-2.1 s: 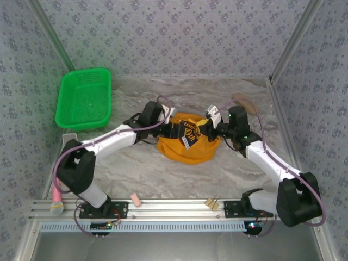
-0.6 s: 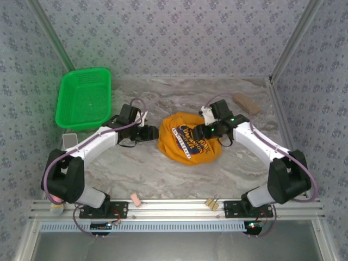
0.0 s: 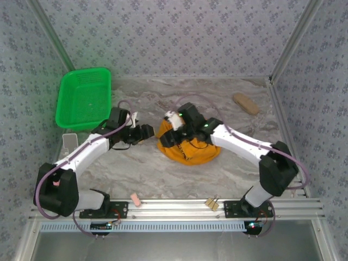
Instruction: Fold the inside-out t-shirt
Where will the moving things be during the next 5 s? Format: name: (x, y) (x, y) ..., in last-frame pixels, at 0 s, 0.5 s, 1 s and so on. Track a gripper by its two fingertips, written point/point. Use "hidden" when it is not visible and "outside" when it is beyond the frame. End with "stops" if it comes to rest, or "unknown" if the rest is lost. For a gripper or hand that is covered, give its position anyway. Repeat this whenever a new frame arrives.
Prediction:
orange t-shirt: (188, 139) (188, 139) (188, 139) (188, 141) (189, 143) (189, 138) (186, 123) (184, 127) (185, 133) (183, 135) (181, 138)
robot's left gripper: (147, 138)/(155, 134) (162, 139)/(171, 135) (161, 141)/(170, 137) (179, 138)/(185, 137) (170, 156)/(171, 155) (173, 147)/(173, 147) (173, 94)/(173, 94) (153, 154)/(160, 154) (158, 143)/(168, 143) (150, 144)/(162, 144) (154, 148)/(166, 149)
robot's right gripper: (160, 141)/(167, 137) (186, 144)/(188, 144) (172, 149)/(179, 145) (193, 137)/(202, 137) (199, 152)/(206, 151) (189, 146)/(191, 146) (207, 93)/(207, 93) (198, 154)/(205, 153) (182, 143)/(190, 140) (181, 138)/(182, 138) (185, 147)/(186, 146)

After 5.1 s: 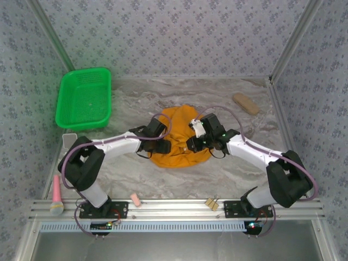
robot's left gripper: (156, 147)/(168, 148) (166, 149)/(175, 152) (159, 146)/(159, 146) (158, 143)/(158, 143) (156, 144)/(156, 144) (151, 142)/(159, 142) (150, 143)/(158, 143) (158, 136)/(158, 136) (170, 139)/(170, 139) (157, 141)/(161, 140) (153, 140)/(162, 141)
robot's right gripper: (187, 145)/(188, 144) (188, 134)/(189, 134) (190, 134)/(192, 133) (172, 149)/(179, 144) (175, 149)/(176, 148) (176, 127)/(176, 127) (175, 120)/(175, 120) (182, 123)/(183, 123) (186, 133)/(195, 128) (189, 135)/(194, 134) (187, 129)/(190, 128)

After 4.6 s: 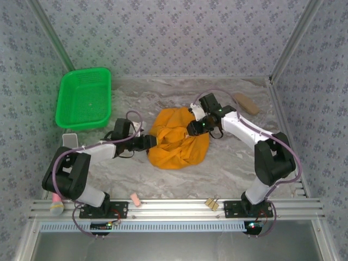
robot's left gripper: (154, 144)/(159, 142) (153, 142)/(163, 143) (152, 146)/(159, 147) (149, 144)/(149, 144) (149, 147)/(149, 147) (145, 148)/(145, 148) stops
robot's right gripper: (188, 132)/(192, 131) (187, 128)/(192, 127) (187, 131)/(193, 129) (187, 133)/(194, 130) (184, 138)/(189, 136) (189, 141)/(189, 140) (184, 135)/(192, 134) (183, 142)/(190, 141) (184, 141)/(192, 139) (186, 141)/(193, 138) (184, 143)/(188, 142)

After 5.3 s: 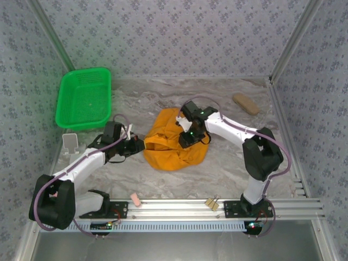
orange t-shirt: (177, 140) (177, 139) (183, 120) (186, 104) (178, 79) (177, 76) (177, 108) (177, 114) (179, 124) (180, 132) (179, 134)
robot's left gripper: (146, 146)/(146, 146) (144, 142)/(144, 142) (142, 88)/(142, 88) (135, 66)/(135, 66) (143, 32)/(143, 32) (141, 61)/(141, 61) (137, 161)/(148, 162) (157, 126)/(168, 126) (158, 125)/(169, 126) (167, 135)/(176, 138) (169, 143)/(178, 149)
robot's right gripper: (183, 146)/(187, 144) (187, 137)/(187, 137) (209, 72)/(210, 72) (229, 57)/(229, 57) (219, 17)/(219, 17) (221, 62)/(221, 62) (211, 158)/(219, 158) (189, 125)/(197, 125) (182, 149)/(182, 148) (184, 152)/(189, 151) (187, 143)/(191, 142)

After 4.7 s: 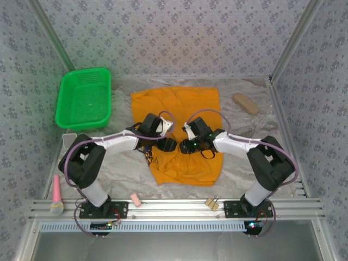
robot's left gripper: (167, 141)/(175, 146) (171, 143)/(175, 146) (169, 136)/(169, 136) (163, 139)/(163, 139) (156, 136)/(156, 136) (149, 131)/(149, 131) (147, 137)/(151, 137) (155, 146)/(161, 146) (158, 151)/(158, 151) (162, 155)/(162, 155) (163, 155)/(163, 155)
robot's right gripper: (182, 148)/(187, 147) (188, 140)/(192, 140) (182, 145)/(188, 143) (176, 147)/(182, 145) (178, 140)/(179, 140) (176, 140)/(176, 140) (176, 170)/(179, 167) (169, 153)/(175, 148) (187, 142)/(187, 142) (183, 145)/(188, 142) (169, 156)/(174, 153)

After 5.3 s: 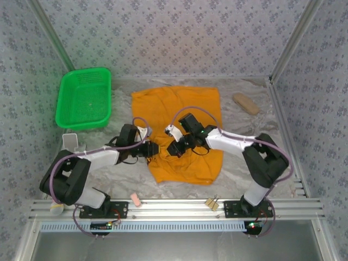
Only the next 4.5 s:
robot's left gripper: (158, 150)/(160, 150) (160, 147)/(163, 146) (153, 157)/(159, 157) (151, 163)/(151, 163) (152, 155)/(159, 156) (156, 151)/(163, 152) (166, 146)/(166, 146) (161, 149)/(161, 149) (151, 156)/(155, 154) (155, 154)/(162, 157)
robot's right gripper: (167, 152)/(167, 152) (162, 178)/(165, 171) (169, 161)/(174, 155) (173, 146)/(173, 146) (177, 149)/(183, 144) (170, 163)/(170, 155) (169, 155)/(168, 146) (169, 148)/(168, 146) (167, 151)/(167, 146) (172, 146)/(177, 142)

